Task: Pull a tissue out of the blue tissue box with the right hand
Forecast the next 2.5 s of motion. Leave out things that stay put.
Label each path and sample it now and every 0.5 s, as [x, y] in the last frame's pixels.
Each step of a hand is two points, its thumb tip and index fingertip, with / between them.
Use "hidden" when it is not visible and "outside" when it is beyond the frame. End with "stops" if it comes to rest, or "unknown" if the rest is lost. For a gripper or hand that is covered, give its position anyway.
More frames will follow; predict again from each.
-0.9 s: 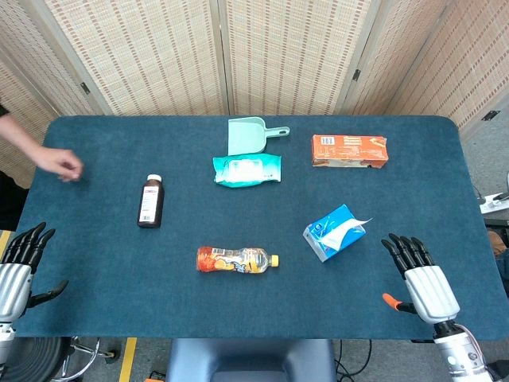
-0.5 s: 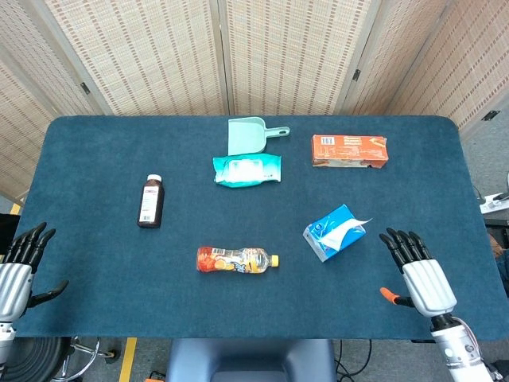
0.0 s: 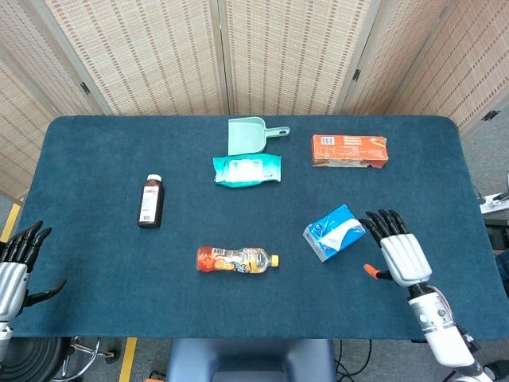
white tissue: [339, 233] [335, 236] [337, 233] [347, 233] [351, 276] [351, 294]
right robot hand: [365, 266]/[360, 220] [341, 247]/[337, 223] [347, 237]/[345, 230] [360, 240]/[357, 228] [374, 288]/[372, 278] [371, 289]/[370, 284]

